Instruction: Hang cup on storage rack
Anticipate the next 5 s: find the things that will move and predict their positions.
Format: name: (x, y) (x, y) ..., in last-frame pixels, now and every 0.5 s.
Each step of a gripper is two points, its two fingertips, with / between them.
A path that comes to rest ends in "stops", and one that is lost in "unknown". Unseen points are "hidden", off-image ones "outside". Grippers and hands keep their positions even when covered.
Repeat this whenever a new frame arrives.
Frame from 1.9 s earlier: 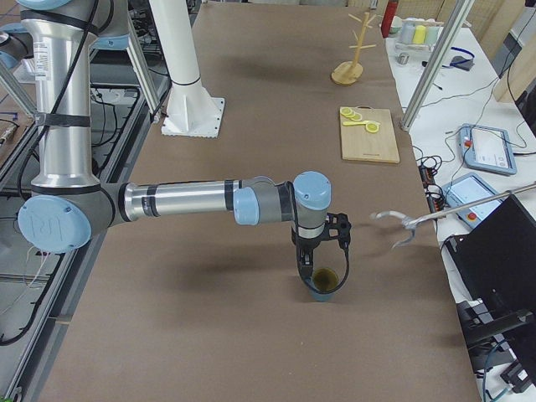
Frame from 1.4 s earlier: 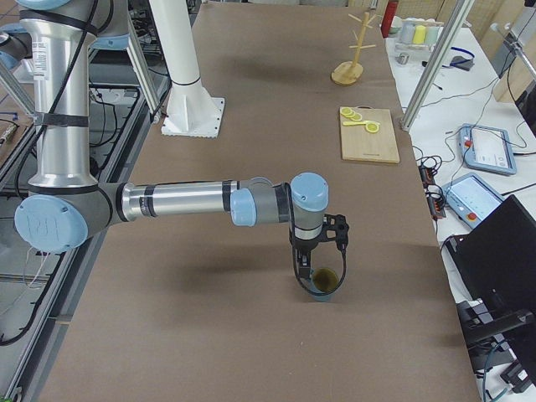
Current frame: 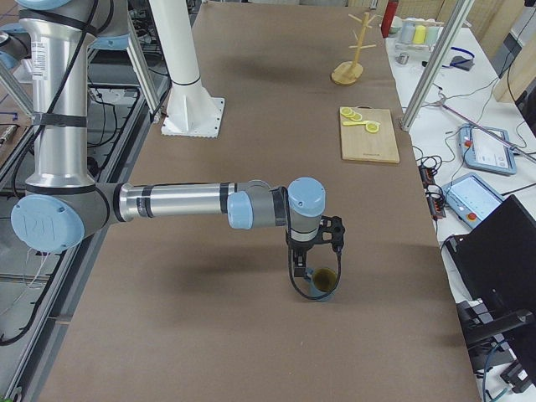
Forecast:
blue cup with yellow interior: (322, 284) (322, 284) (322, 284) (322, 284) (322, 284) (322, 284) (320, 256) (317, 208) (313, 161) (303, 133) (290, 116)
robot's right gripper: (298, 242)/(298, 271) (302, 235)/(304, 264) (328, 257)/(333, 285) (334, 271)/(341, 297) (326, 275)/(332, 300) (322, 281)/(328, 303) (325, 286)/(327, 295) (334, 261)/(334, 262) (320, 176)/(320, 177) (299, 122)/(298, 123) (285, 109)/(284, 110)

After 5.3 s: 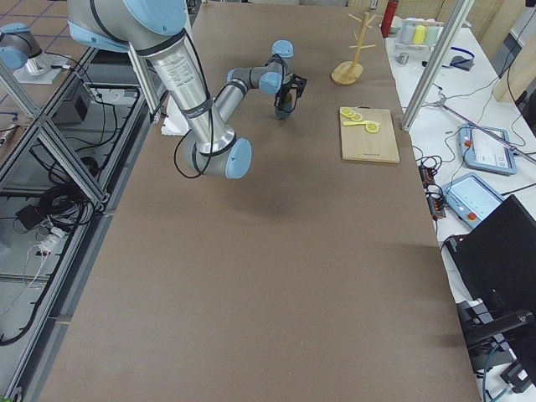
robot's left gripper: outside outside outside (311, 13)/(303, 17) (308, 56)/(295, 60) (289, 80)/(275, 83) (276, 96)/(263, 99) (277, 101)/(265, 104) stops
robot's right gripper: (281, 110)/(281, 111) (281, 105)/(278, 113) (298, 103)/(292, 118) (318, 143)/(314, 161) (329, 203)/(328, 225) (333, 243)/(336, 270) (332, 247)/(336, 274) stops

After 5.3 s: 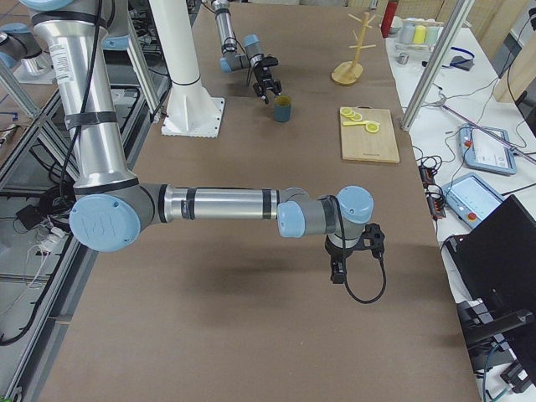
blue cup with yellow interior: (282, 108) (284, 104) (289, 99) (310, 82) (331, 65) (348, 53) (365, 42) (375, 33) (377, 30) (378, 28) (374, 29)
robot's left gripper: (279, 103)/(268, 105) (277, 105)/(270, 106) (279, 99)/(276, 100) (298, 85)/(295, 86) (320, 67)/(319, 66) (338, 51)/(339, 49) (358, 40)/(360, 37) (368, 30)/(370, 26) (371, 26)/(374, 22) (373, 23)/(376, 19) (367, 24)/(370, 21)
robot's right gripper: (331, 251)/(334, 279) (332, 251)/(336, 279) (333, 251)/(336, 279) (333, 250)/(336, 277) (335, 248)/(338, 275) (335, 245)/(340, 273) (335, 244)/(339, 272) stops

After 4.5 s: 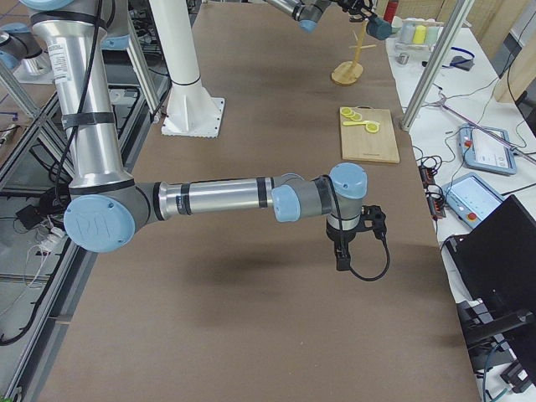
blue cup with yellow interior: (379, 28) (375, 29) (370, 31) stops
robot's left gripper: (373, 23)/(376, 19) (368, 24)/(371, 20) (364, 26)/(366, 22) (363, 27)/(365, 23) (362, 27)/(365, 23) (360, 25)/(363, 22) (353, 28)/(362, 15) (341, 26)/(353, 9) (338, 16)/(347, 0) outside outside

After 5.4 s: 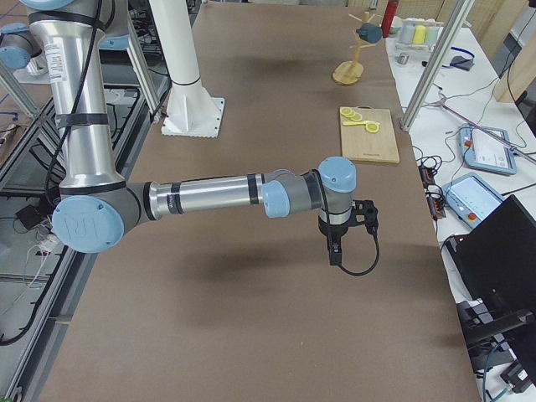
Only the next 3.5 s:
robot's left gripper: outside (324, 1)/(323, 7) (304, 4)/(303, 9) (292, 4)/(289, 10) outside/(285, 5) outside/(286, 4) outside/(289, 6) outside/(289, 6)
robot's right gripper: (330, 236)/(334, 263) (328, 238)/(331, 265) (325, 241)/(328, 268) (325, 240)/(328, 267) (325, 238)/(328, 266) (324, 239)/(327, 266) (322, 244)/(325, 271) (317, 247)/(321, 275)

